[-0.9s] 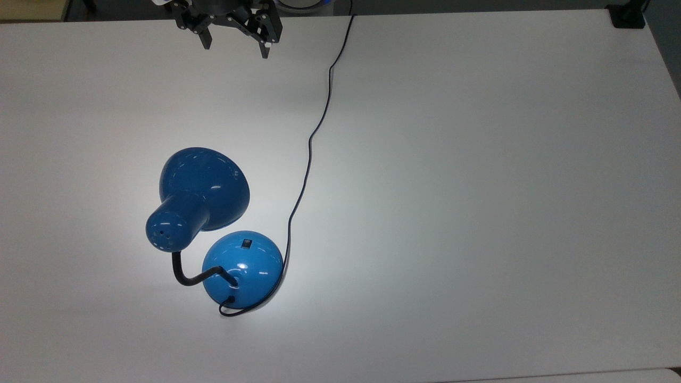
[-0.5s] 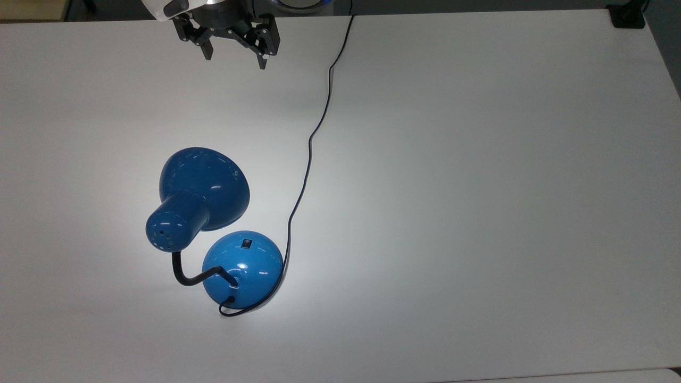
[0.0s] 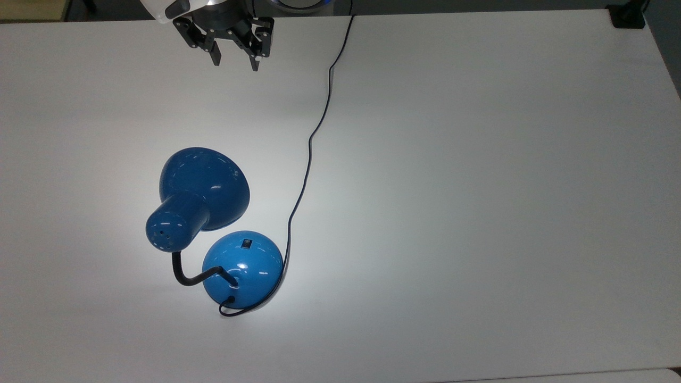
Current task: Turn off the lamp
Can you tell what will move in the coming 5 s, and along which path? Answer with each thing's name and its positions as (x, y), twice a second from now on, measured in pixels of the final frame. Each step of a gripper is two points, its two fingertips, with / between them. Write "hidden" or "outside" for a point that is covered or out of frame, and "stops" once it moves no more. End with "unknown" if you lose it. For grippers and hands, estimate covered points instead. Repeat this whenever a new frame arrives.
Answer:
gripper: (221, 63)/(256, 67) (233, 93)/(234, 93) (225, 147)/(226, 147) (222, 193)/(222, 193) (240, 205)/(240, 205) (246, 225)/(246, 225) (248, 233)/(249, 233) (256, 239)/(257, 239) stops

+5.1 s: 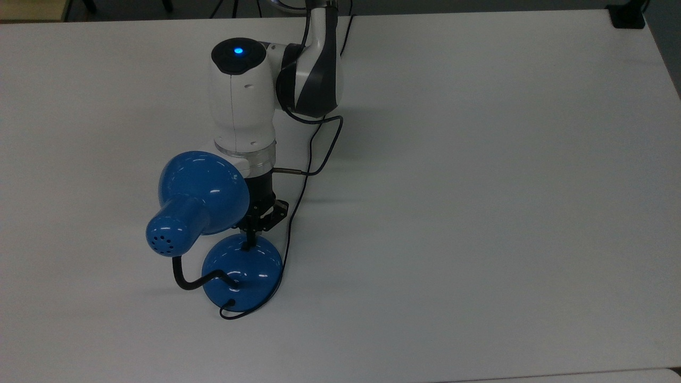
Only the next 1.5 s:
gripper: (255, 244)/(255, 244) (255, 231)/(255, 231) (254, 139)/(257, 139) (219, 51)/(261, 52)

